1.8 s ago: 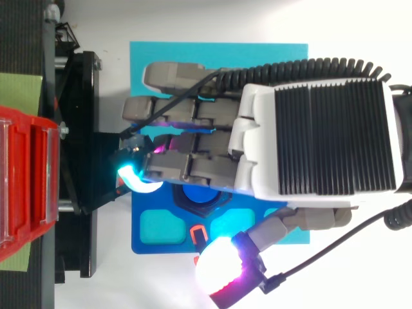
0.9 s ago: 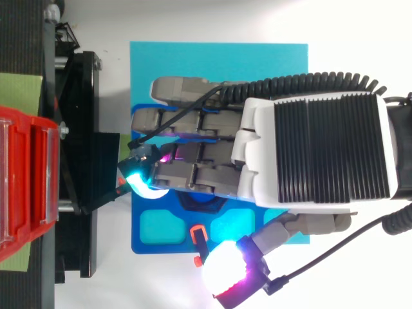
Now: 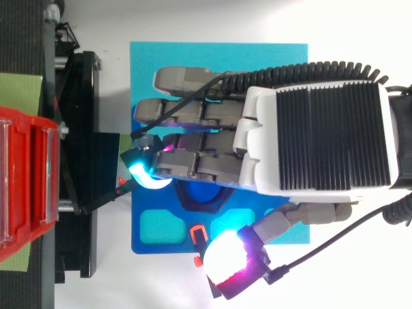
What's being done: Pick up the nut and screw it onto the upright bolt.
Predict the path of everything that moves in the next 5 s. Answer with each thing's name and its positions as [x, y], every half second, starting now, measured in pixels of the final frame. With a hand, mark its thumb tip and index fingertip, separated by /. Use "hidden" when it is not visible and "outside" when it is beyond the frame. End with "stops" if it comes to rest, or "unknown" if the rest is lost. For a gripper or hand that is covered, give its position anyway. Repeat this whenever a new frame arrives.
five-fingered robot hand: [221, 256]/[150, 176] [222, 250]/[155, 172] [223, 243]/[160, 166] [222, 229]/[163, 152] [222, 215]/[166, 137] [220, 226]/[153, 145] [220, 238]/[152, 158] [220, 240]/[153, 160] [221, 241]/[154, 161] stops

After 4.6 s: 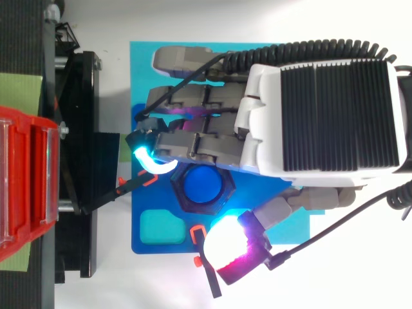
five-fingered robot hand: [222, 242]/[155, 162] [222, 243]/[155, 163] [224, 239]/[159, 160] [232, 227]/[171, 150] [232, 225]/[180, 149] [234, 214]/[191, 142] [231, 218]/[180, 143] [228, 222]/[169, 143] [229, 225]/[167, 145] [232, 227]/[173, 148] [234, 229]/[178, 151]

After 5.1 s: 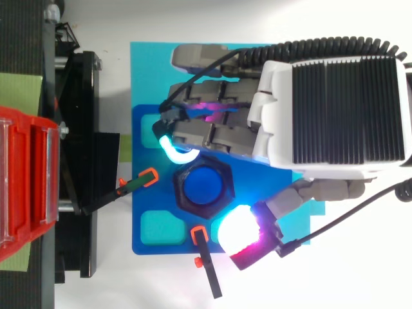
five-fingered robot hand: [235, 230]/[179, 151] [242, 210]/[207, 143] [248, 194]/[202, 120] [238, 205]/[169, 119] [232, 232]/[156, 148] [238, 238]/[166, 156] [239, 231]/[175, 152] [241, 224]/[183, 147] [241, 216]/[195, 145] [240, 206]/[211, 149] [241, 191]/[212, 132]

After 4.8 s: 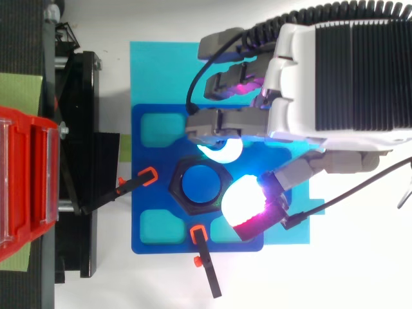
five-fingered robot hand: [240, 200]/[221, 151] [241, 192]/[196, 121] [234, 213]/[169, 131] [226, 235]/[158, 150] [230, 234]/[168, 154] [231, 228]/[175, 150] [233, 222]/[182, 146] [232, 218]/[194, 150] [229, 219]/[188, 148] [226, 226]/[166, 142] [225, 229]/[163, 146]

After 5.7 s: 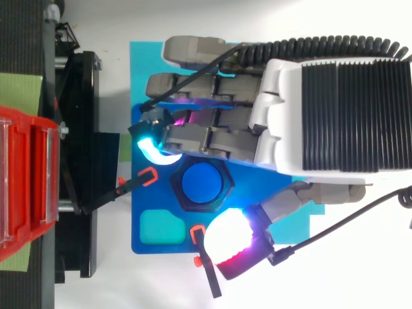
five-fingered robot hand: [225, 235]/[159, 153] [227, 226]/[173, 147] [227, 220]/[181, 145] [225, 220]/[189, 153] [226, 206]/[203, 151] [228, 192]/[197, 132] [228, 199]/[173, 124] [226, 222]/[147, 134] [224, 240]/[144, 156] [224, 247]/[147, 167] [226, 240]/[158, 162]

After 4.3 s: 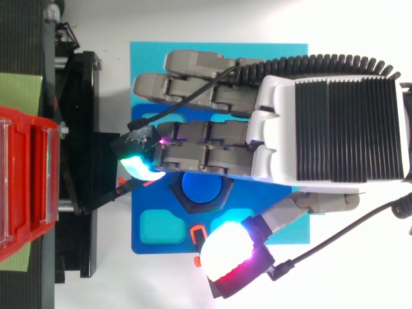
five-fingered robot hand: [223, 250]/[143, 169] [225, 243]/[154, 164] [228, 235]/[164, 158] [230, 215]/[184, 147] [232, 200]/[190, 131] [232, 194]/[183, 116] [227, 212]/[167, 125] [219, 247]/[150, 157] [216, 248]/[148, 162] [209, 245]/[145, 163] [211, 244]/[152, 165]

